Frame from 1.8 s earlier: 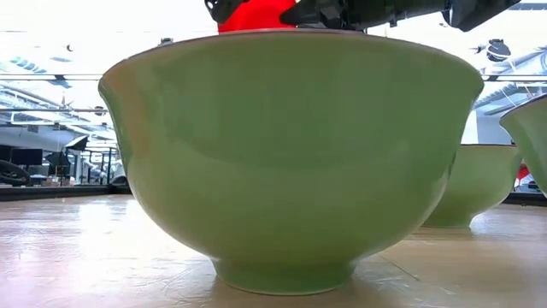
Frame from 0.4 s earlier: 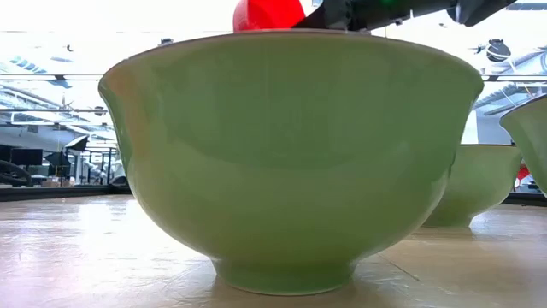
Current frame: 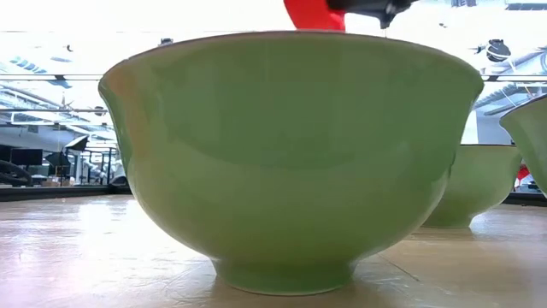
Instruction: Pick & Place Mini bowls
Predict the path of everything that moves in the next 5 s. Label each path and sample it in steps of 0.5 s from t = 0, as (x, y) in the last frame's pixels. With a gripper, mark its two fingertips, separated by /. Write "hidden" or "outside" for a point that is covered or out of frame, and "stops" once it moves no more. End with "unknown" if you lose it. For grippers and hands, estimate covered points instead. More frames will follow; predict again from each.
red mini bowl: (313, 4) (332, 3) (332, 3) (333, 2) (327, 0) hidden hidden hidden hidden hidden hidden
robot's left gripper: outside outside (132, 15)/outside (135, 38)/(120, 19) stops
robot's right gripper: (323, 10)/(323, 10) (339, 1)/(339, 1) (339, 2)/(339, 2) (339, 1)/(339, 1) outside outside (312, 37)/(312, 37) (360, 74)/(360, 74) (374, 80)/(374, 80) (379, 95)/(379, 95) (382, 98)/(382, 98)

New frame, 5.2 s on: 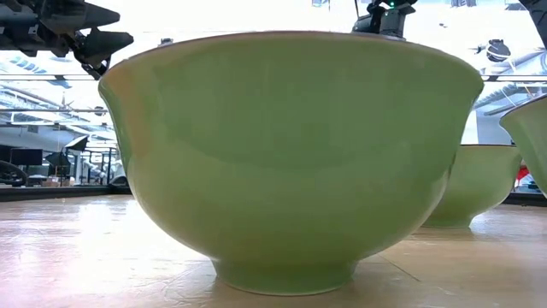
robot's right gripper: (382, 98)/(382, 98) (383, 98)/(383, 98) (385, 98)/(385, 98) (387, 108)/(387, 108) (384, 108)/(390, 108) (374, 79)/(381, 81) (373, 65)/(374, 66) (380, 91)/(380, 91) (374, 82)/(374, 82) (363, 52)/(363, 52) (359, 23)/(359, 23)

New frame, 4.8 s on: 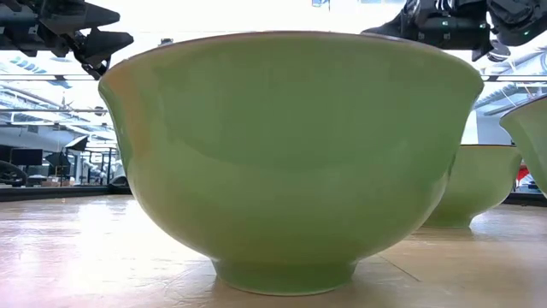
robot's left gripper: (135, 38)/(120, 19) (135, 38)/(120, 19) (135, 38)/(120, 19) (133, 11)/outside (151, 66)/(139, 41) (136, 72)/(123, 35) outside outside (28, 196)/outside (133, 125)/(128, 126) (99, 166)/(90, 164)
robot's right gripper: (360, 33)/(360, 33) (359, 14)/(359, 14) outside outside outside outside outside stops

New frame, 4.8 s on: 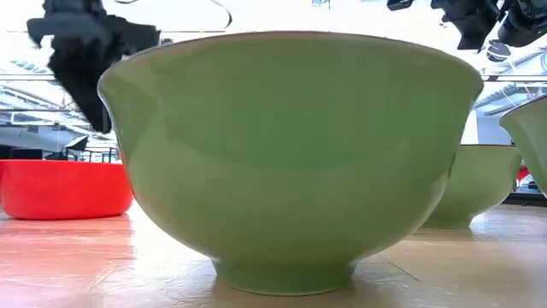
robot's left gripper: (110, 136)/(103, 132) (104, 176)/(96, 174) (102, 179)/(94, 177) (97, 180)/(91, 179) (101, 185)/(95, 187) (98, 186)/(89, 187) (96, 186)/(87, 187) (97, 186)/(87, 187) (96, 186)/(88, 187) (94, 185)/(93, 185) (93, 185)/(93, 185)

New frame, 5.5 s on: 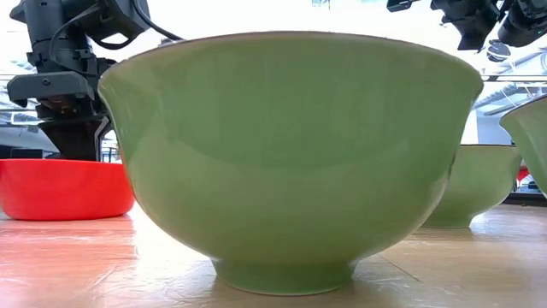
red mini bowl: (67, 188) (67, 188) (67, 188) (67, 188) (75, 187) (89, 186) (103, 185) (139, 151) (194, 89) (248, 26) (254, 19)
robot's left gripper: (93, 186)/(93, 186) (93, 186)/(93, 186) (93, 186)/(93, 186) (94, 186)/(93, 186) (103, 184)/(103, 184) (108, 183)/(107, 183) (119, 179)/(119, 179) (174, 123)/(174, 123) (225, 19)/(225, 19) (245, 0)/(245, 0) outside
robot's right gripper: outside outside outside outside outside outside outside outside outside outside (275, 14)/(285, 12)

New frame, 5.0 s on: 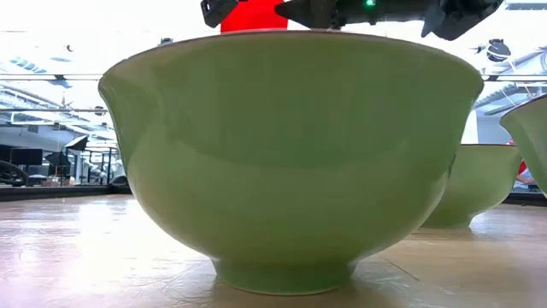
red mini bowl: (254, 19) (261, 22) (269, 26) (276, 28) (282, 30) (300, 17) (305, 5) hidden hidden hidden hidden
robot's left gripper: outside outside outside outside outside (210, 16)/(209, 14) (203, 33)/(202, 32) (203, 65)/(202, 64) (199, 73)/(198, 72) (202, 68)/(201, 67) (202, 69)/(201, 68)
robot's right gripper: (275, 14)/(287, 12) (283, 26)/(294, 23) (289, 34)/(290, 33) (286, 37)/(286, 37) (295, 44)/(295, 44) (315, 25)/(315, 25) (317, 14)/(317, 14) (335, 65)/(335, 65) (356, 71)/(356, 71) (369, 74)/(369, 74) (373, 77)/(373, 77)

